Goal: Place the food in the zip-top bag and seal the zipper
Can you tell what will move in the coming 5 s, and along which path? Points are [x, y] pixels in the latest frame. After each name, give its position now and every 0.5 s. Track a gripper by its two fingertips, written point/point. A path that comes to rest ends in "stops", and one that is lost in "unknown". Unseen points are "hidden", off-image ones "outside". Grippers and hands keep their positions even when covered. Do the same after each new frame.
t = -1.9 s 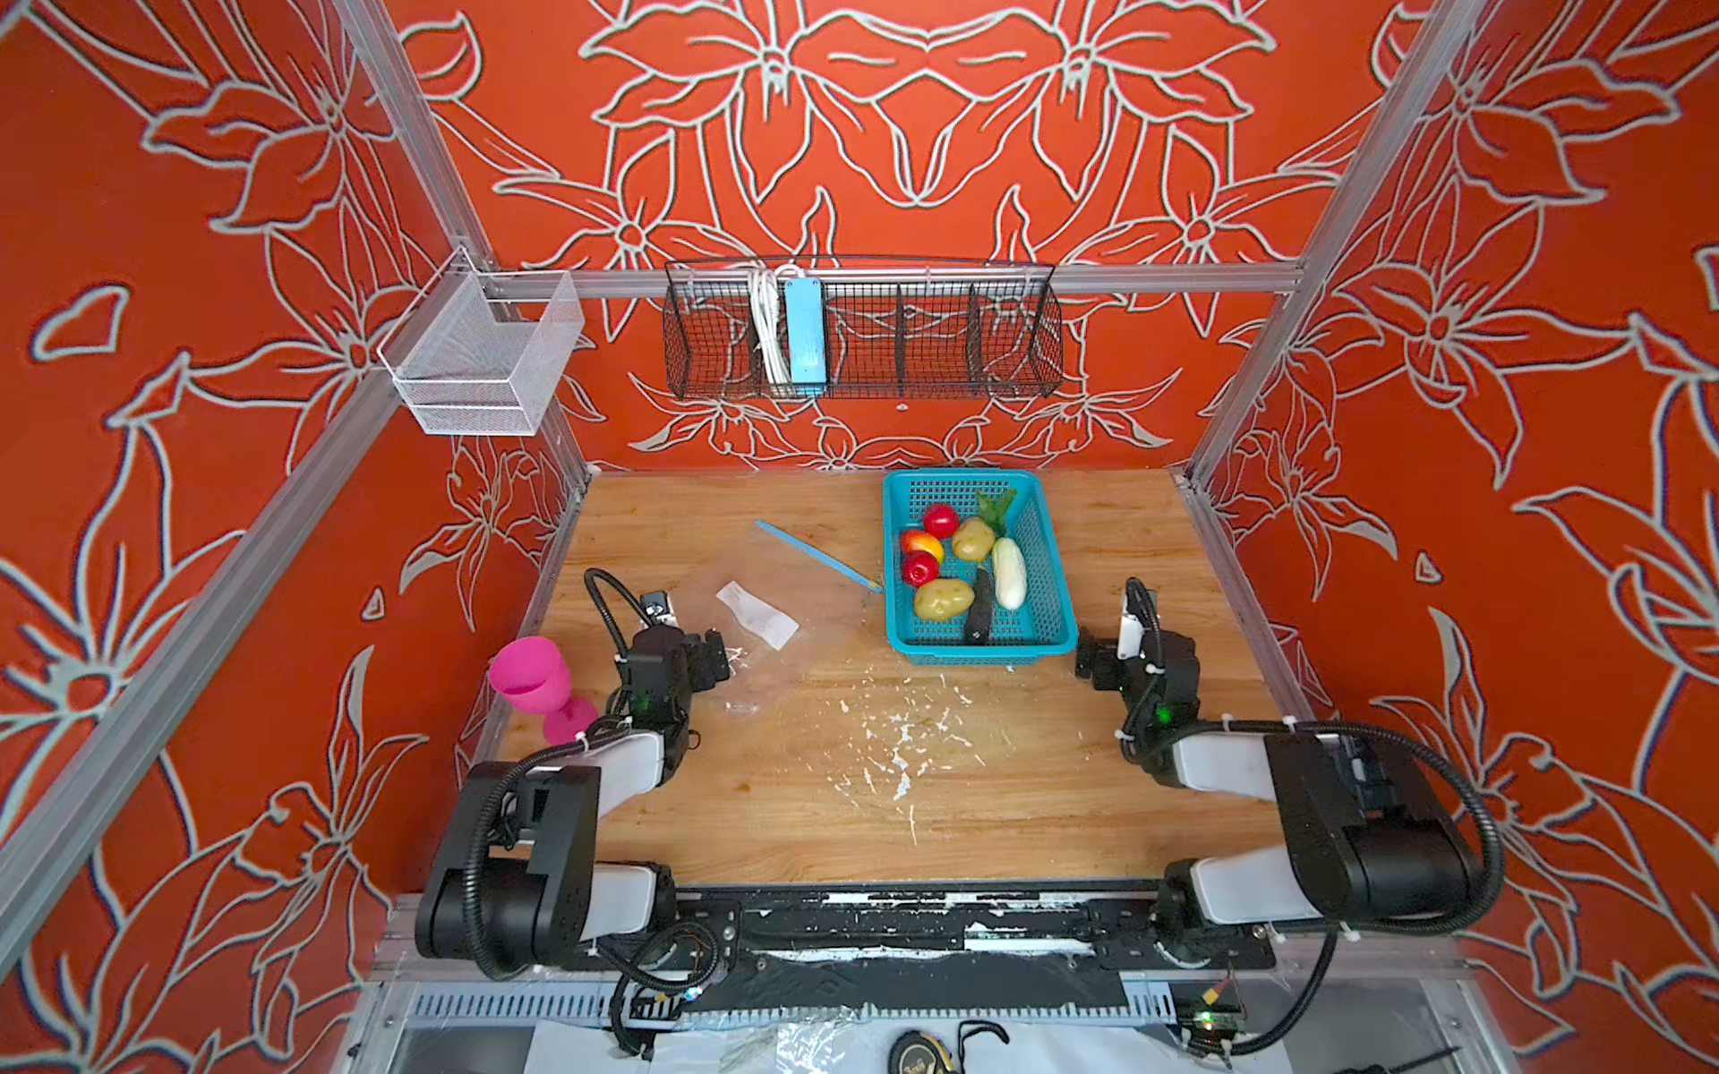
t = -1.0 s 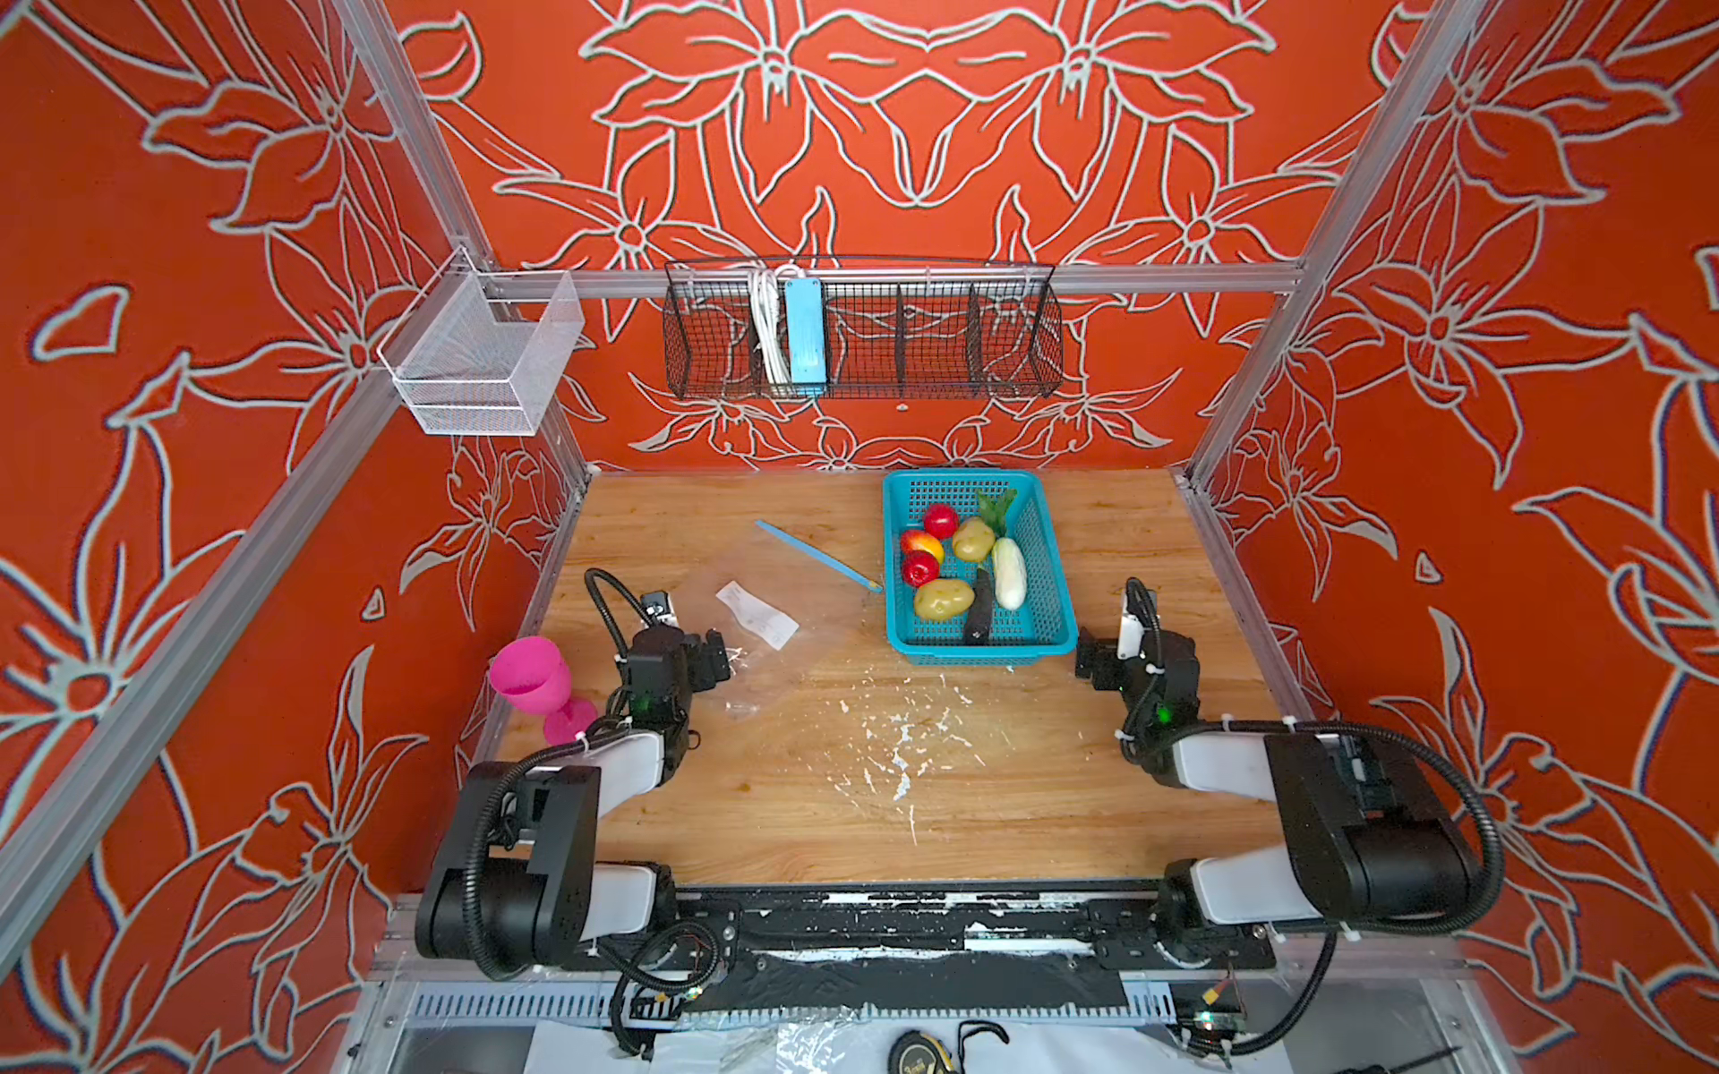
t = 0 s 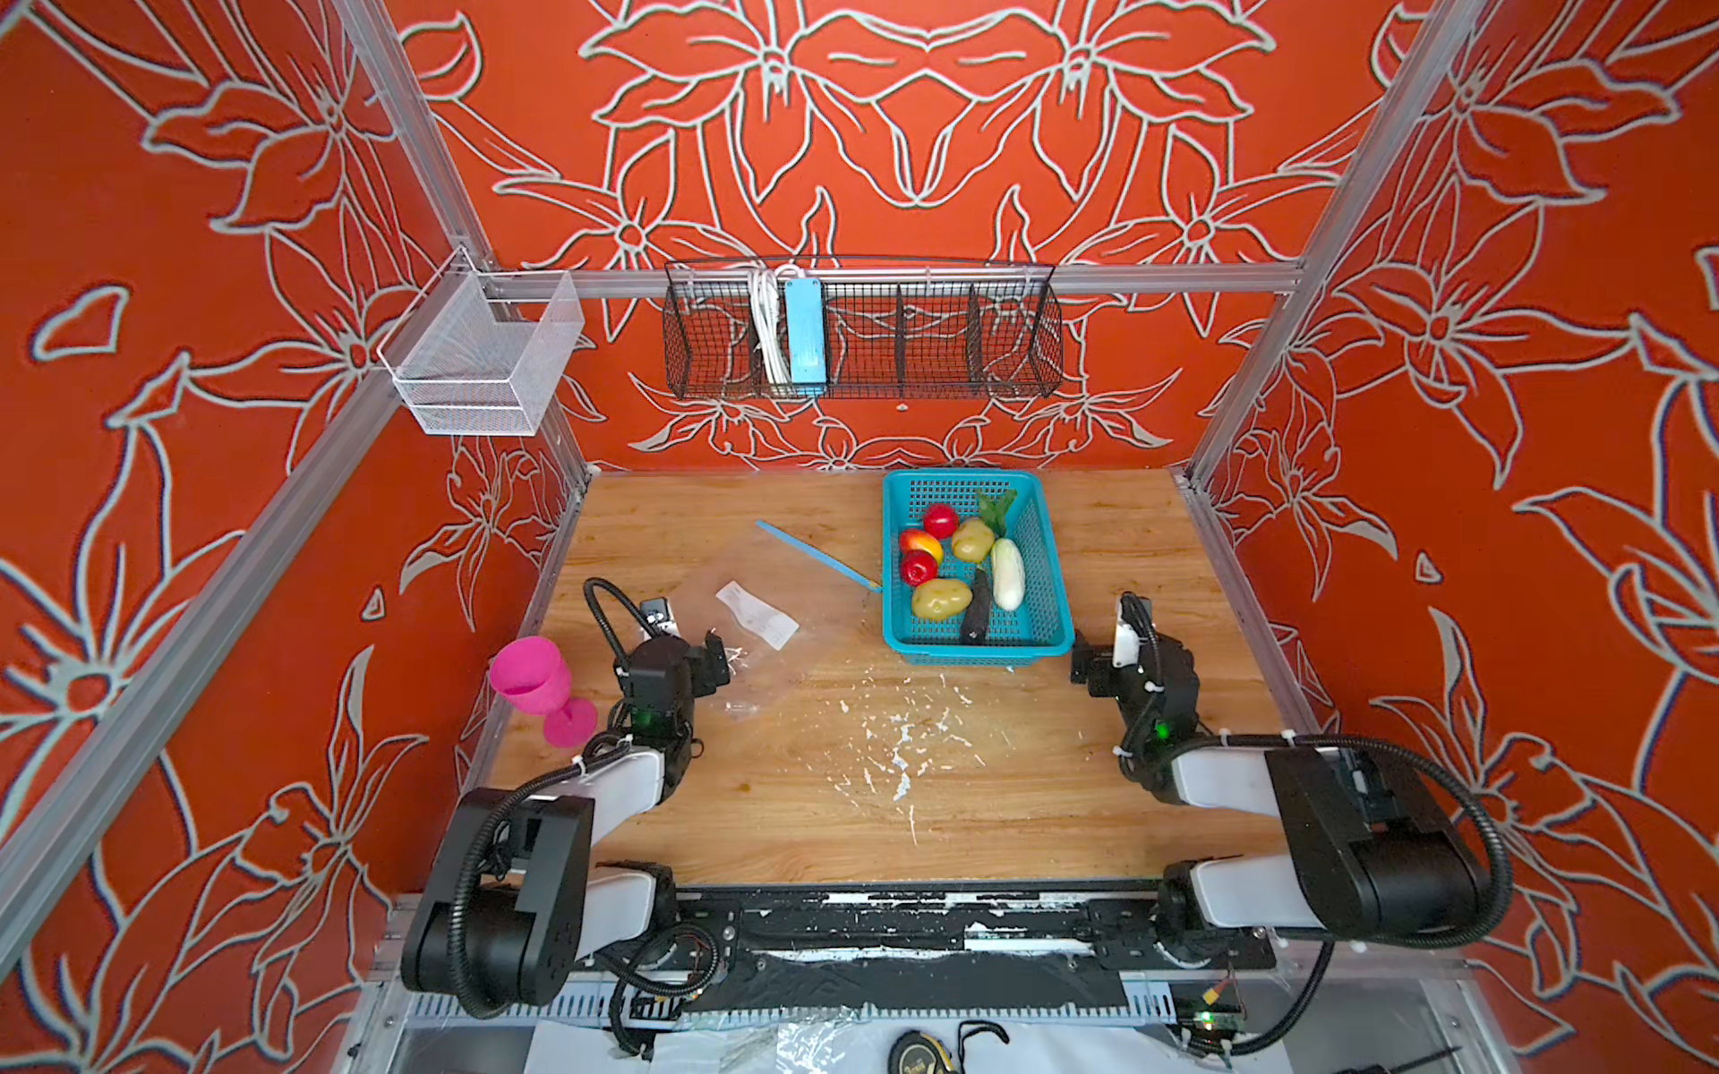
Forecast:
left gripper: [704, 647]/[725, 650] [688, 636]/[714, 642] [686, 618]/[714, 625] [701, 586]/[731, 594] [757, 554]/[787, 565] [803, 542]/[833, 556] [814, 545]/[843, 559] [819, 550]/[846, 564] [819, 558]/[843, 572] [819, 567]/[830, 572] [819, 567]/[828, 570]

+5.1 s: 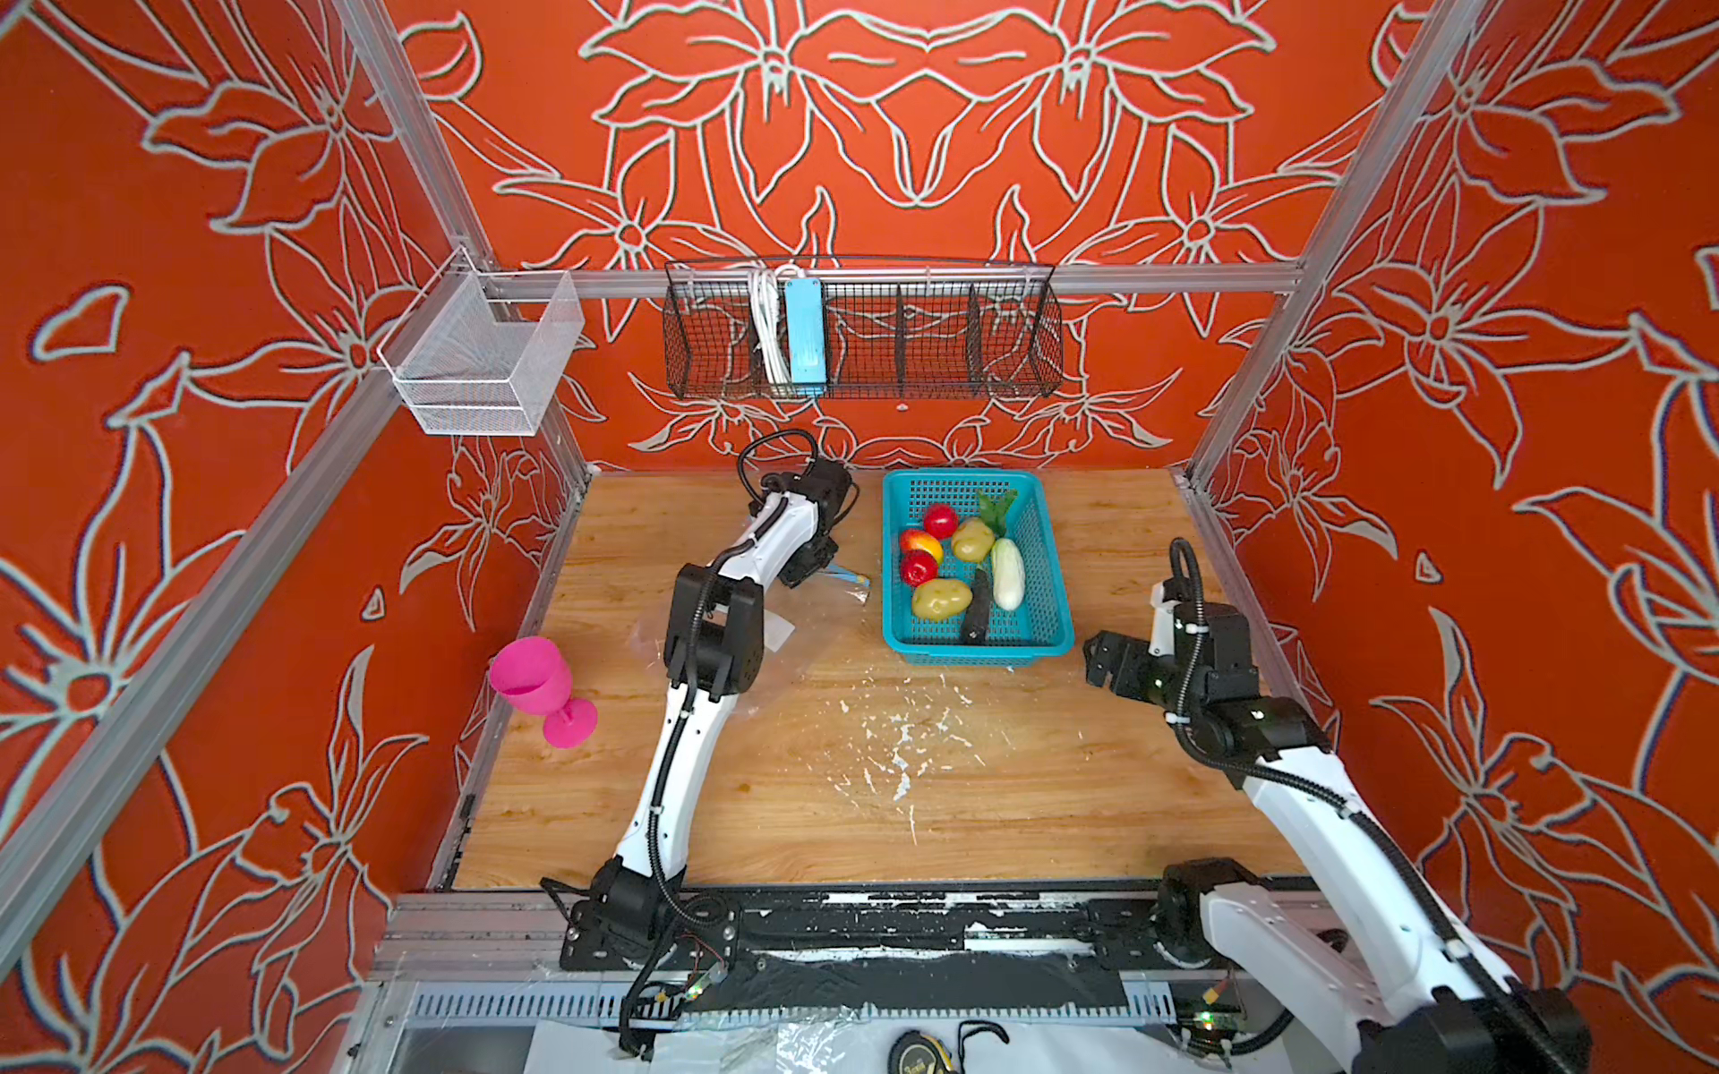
right gripper: [1088, 677]/[1091, 642] [1088, 671]/[1091, 636] [1085, 669]/[1088, 634] [1085, 671]/[1088, 636] [1088, 674]/[1091, 636] [1091, 677]/[1093, 639] [1092, 679]/[1097, 641] [1085, 673]/[1090, 636] [1063, 660]/[1068, 622] [1007, 629]/[1014, 592] [971, 601]/[984, 567]

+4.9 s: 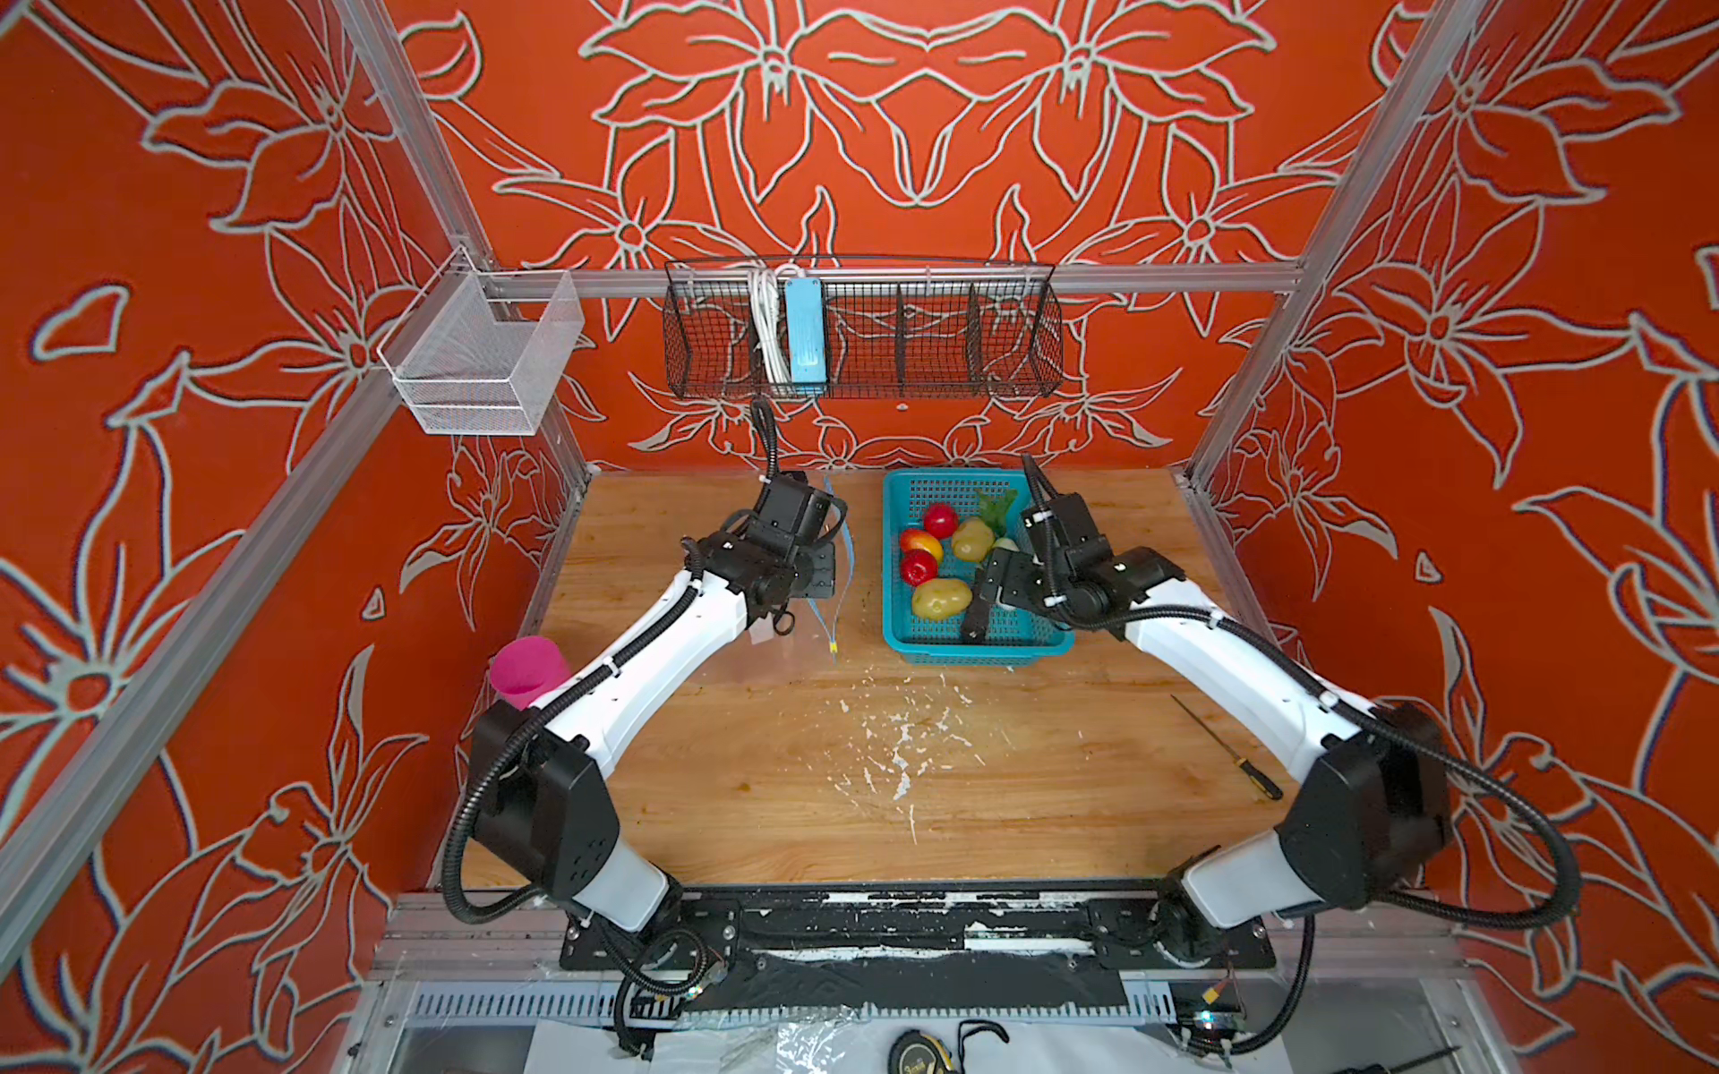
right gripper: [975, 601]/[988, 567] [954, 601]/[967, 567] [945, 600]/[961, 570] [936, 599]/[956, 573] [932, 606]/[942, 579] [940, 620]/[921, 588] [943, 620]/[919, 591] [947, 596]/[921, 568] [956, 594]/[929, 567] stops

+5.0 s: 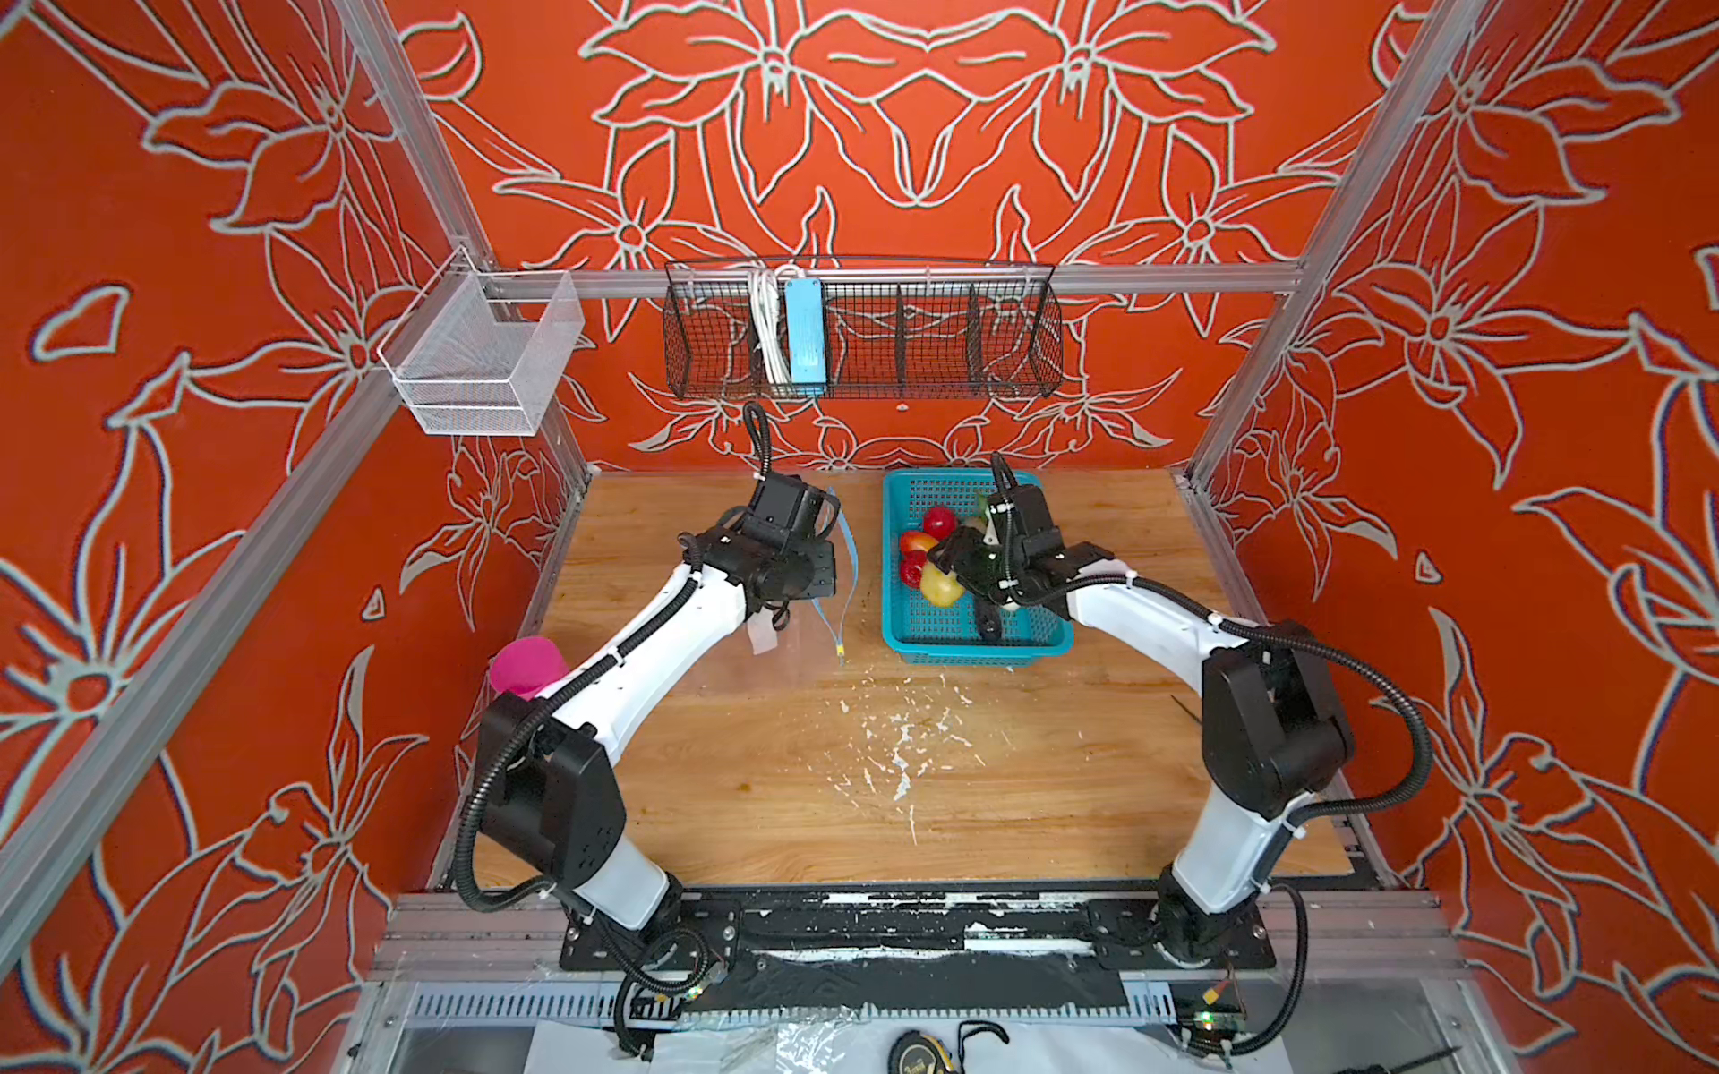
yellow potato: [943, 580] [925, 558] [901, 554] [868, 554] [852, 563] [844, 576] [827, 591] [827, 596] [821, 596] stops
left gripper: [817, 585]/[825, 588] [817, 585]/[825, 588] [817, 585]/[825, 588] [817, 585]/[825, 588] [817, 585]/[825, 588] [813, 584]/[821, 586] [795, 575]/[803, 577] [792, 561]/[800, 564] stops
right gripper: [959, 583]/[929, 558] [939, 561]/[911, 532] [914, 557]/[886, 527] [878, 557]/[849, 525] [856, 563]/[832, 530] [847, 573]/[827, 542] [830, 588]/[811, 558] [827, 593]/[808, 564] [821, 587]/[804, 554] [814, 580]/[799, 545] [807, 573]/[795, 535]

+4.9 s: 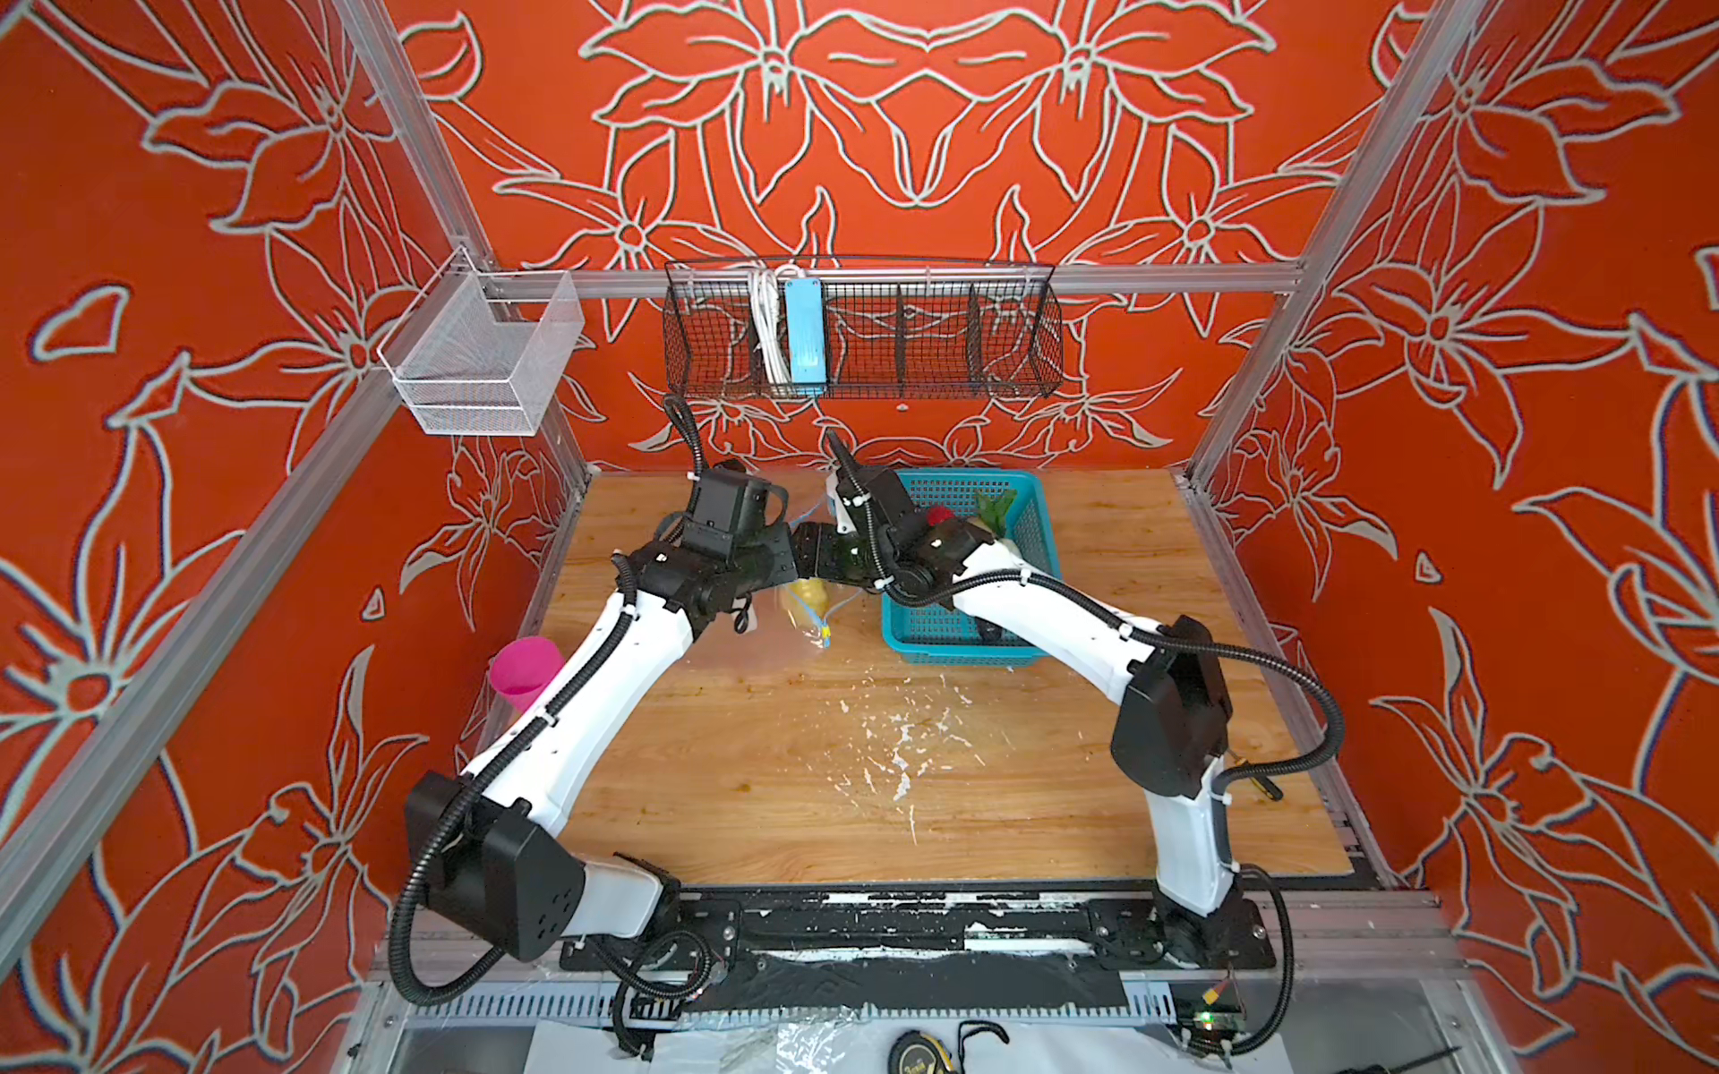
right gripper: [808, 575]/[795, 537] [800, 566]/[795, 529] [806, 571]/[798, 533] [820, 572]/[811, 537] [842, 572]/[834, 537] [880, 578]/[876, 543] [906, 583]/[902, 549] [913, 583]/[906, 551] [916, 583]/[907, 552] stops

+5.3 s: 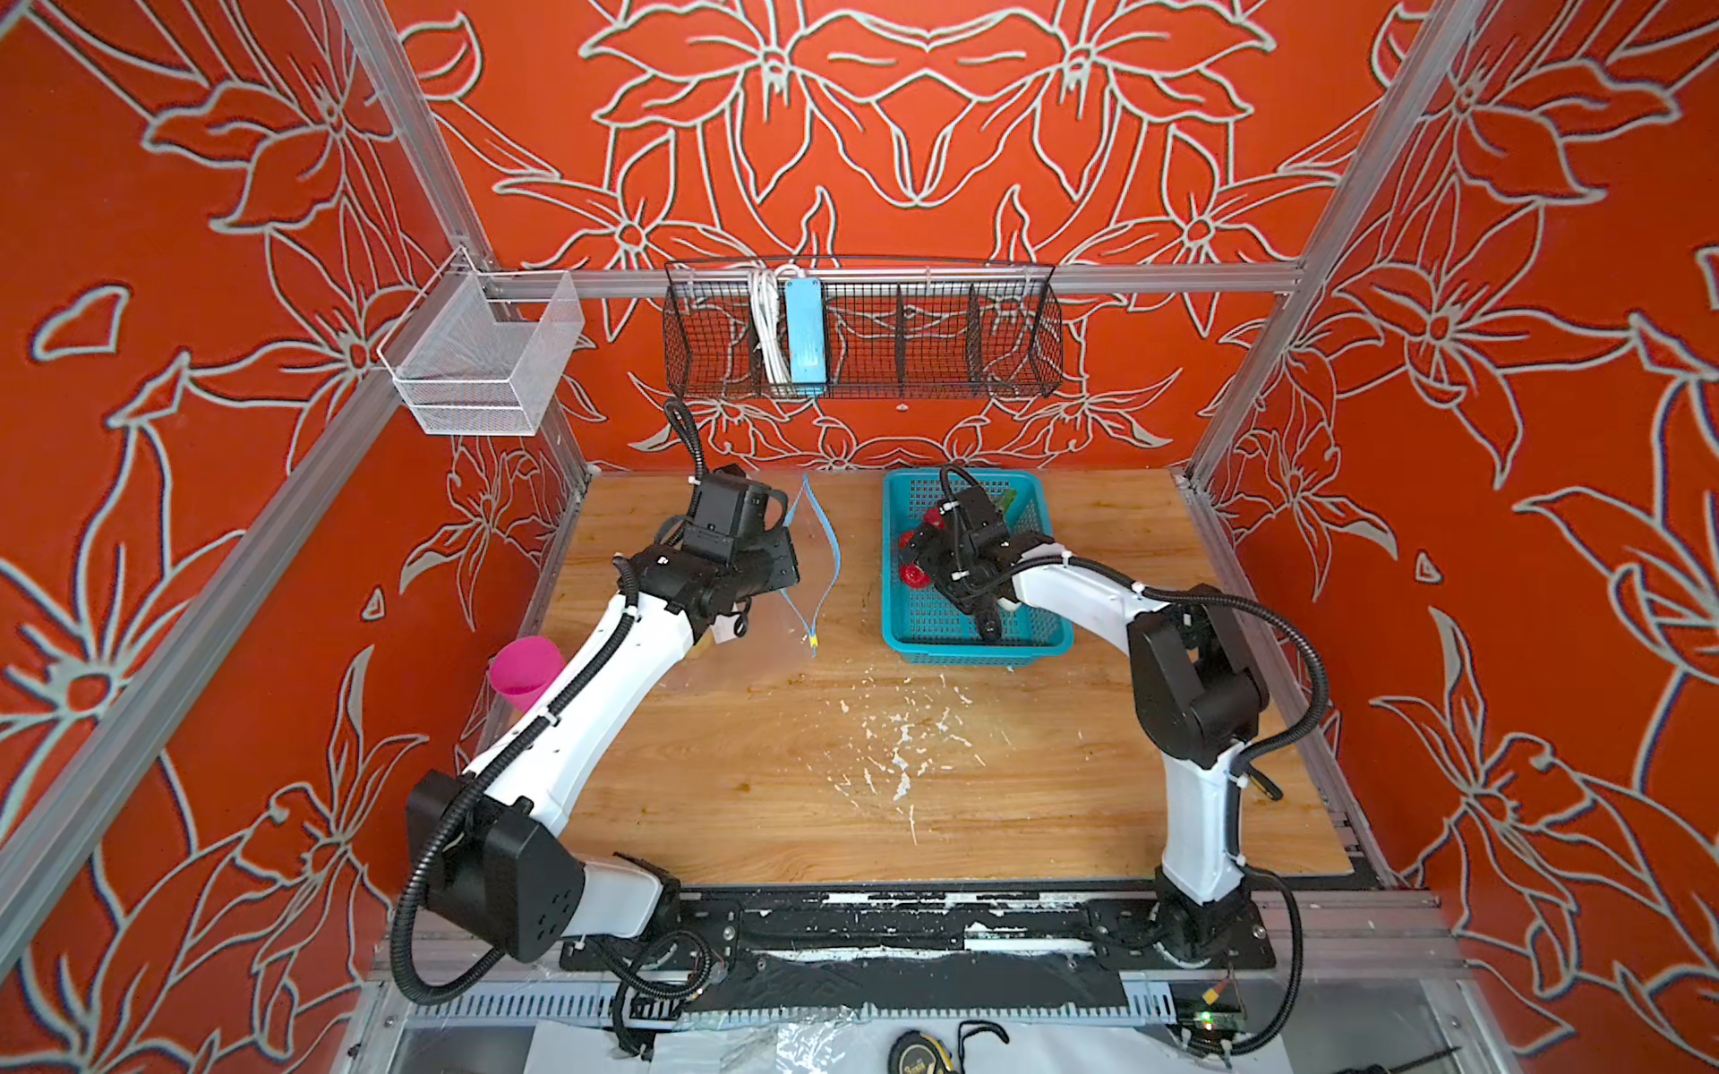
red tomato: [919, 569] [919, 569] [919, 569] [919, 569] [919, 570] [920, 575] [927, 573] [929, 561] [924, 549] [912, 540] [905, 532]
right gripper: [932, 585]/[902, 553] [932, 583]/[902, 556] [932, 583]/[903, 553] [932, 583]/[907, 553] [932, 583]/[906, 554] [933, 588]/[909, 559] [940, 586]/[916, 560] [942, 572]/[918, 547] [937, 560]/[916, 533] [925, 551]/[903, 525] [919, 542]/[894, 518]

